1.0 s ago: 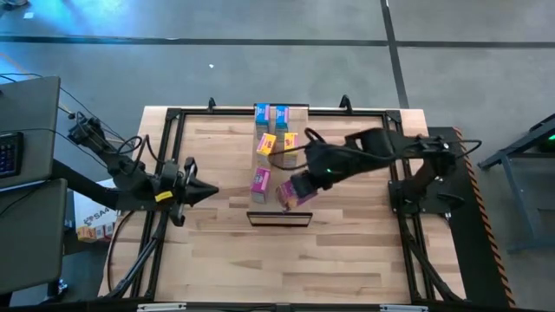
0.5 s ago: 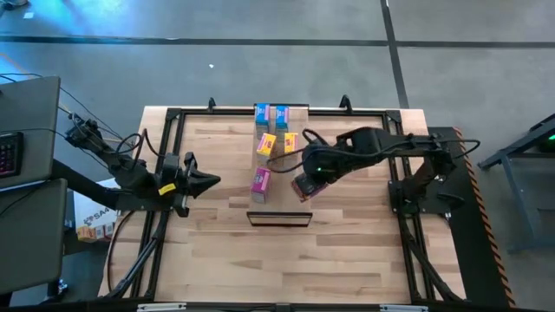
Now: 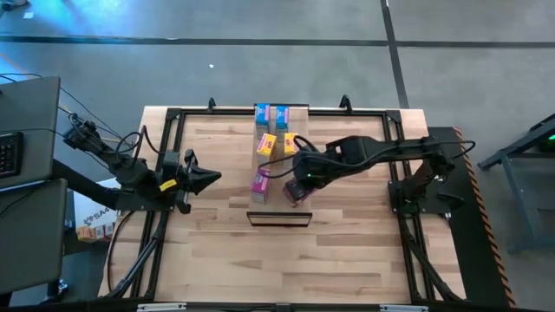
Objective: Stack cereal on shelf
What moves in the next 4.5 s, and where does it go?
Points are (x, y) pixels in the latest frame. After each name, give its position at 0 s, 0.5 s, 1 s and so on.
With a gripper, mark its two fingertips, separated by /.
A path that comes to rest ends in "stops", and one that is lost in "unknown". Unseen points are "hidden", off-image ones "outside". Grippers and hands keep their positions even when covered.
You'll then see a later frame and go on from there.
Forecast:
robot's left gripper: (221, 175)/(221, 175) (221, 179)/(221, 179) (221, 180)/(221, 180) (221, 180)/(221, 180) (221, 180)/(221, 180) (218, 173)/(218, 173) (224, 158)/(224, 158) (218, 166)/(218, 166) stops
robot's right gripper: (299, 186)/(303, 184) (294, 184)/(300, 180) (289, 186)/(299, 179) (285, 185)/(295, 179) (292, 172)/(302, 165) (328, 168)/(334, 161) (355, 152)/(355, 152) (334, 168)/(334, 168) (337, 177)/(337, 177) (350, 177)/(350, 177)

